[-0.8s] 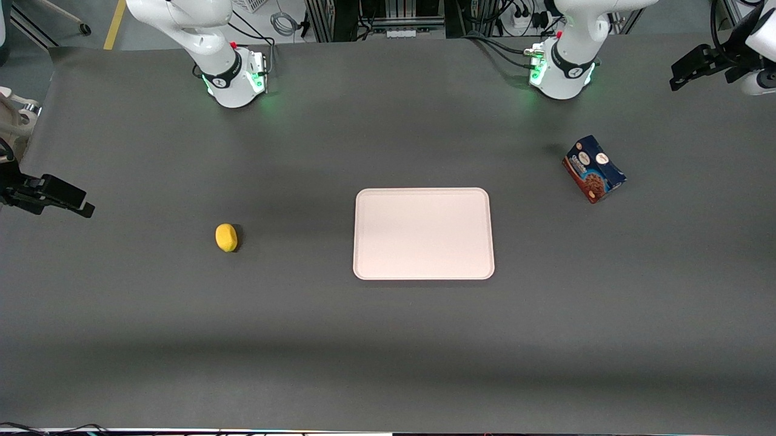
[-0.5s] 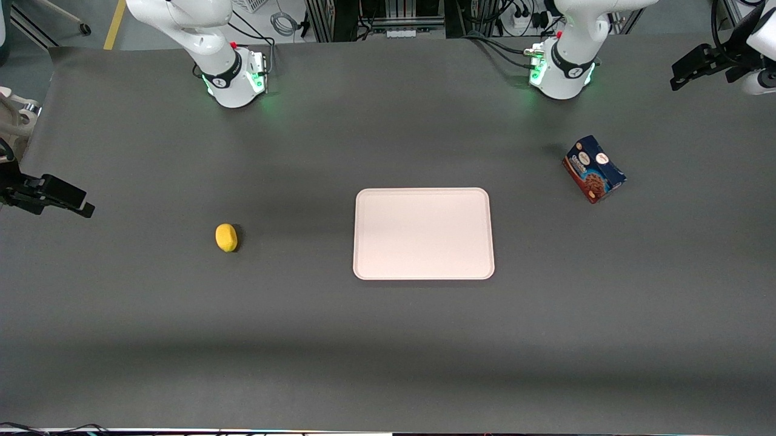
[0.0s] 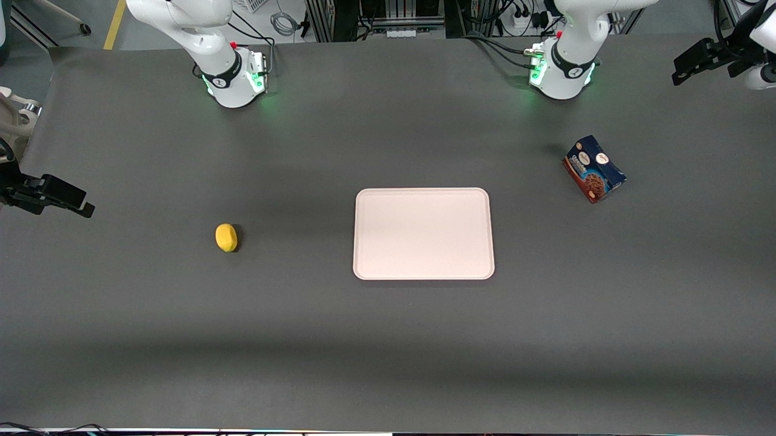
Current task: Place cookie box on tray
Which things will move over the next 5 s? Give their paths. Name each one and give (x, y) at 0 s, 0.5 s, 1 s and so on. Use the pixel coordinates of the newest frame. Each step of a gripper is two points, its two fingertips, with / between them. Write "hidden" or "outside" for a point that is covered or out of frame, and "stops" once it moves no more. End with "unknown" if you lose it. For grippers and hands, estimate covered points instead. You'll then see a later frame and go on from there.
blue cookie box: (594, 168) (594, 168) (594, 168) (594, 168) (594, 168) (594, 170) (615, 170) (573, 176) hidden hidden hidden
right gripper: (674, 81)/(675, 65) (659, 91)/(659, 78) (628, 128)/(625, 118) (606, 163)/(599, 151) (596, 176)/(587, 161) (595, 175)/(587, 163) (618, 172)/(611, 161) (578, 179)/(569, 167) (510, 207)/(497, 200) (486, 223)/(470, 221) (495, 222)/(479, 218)

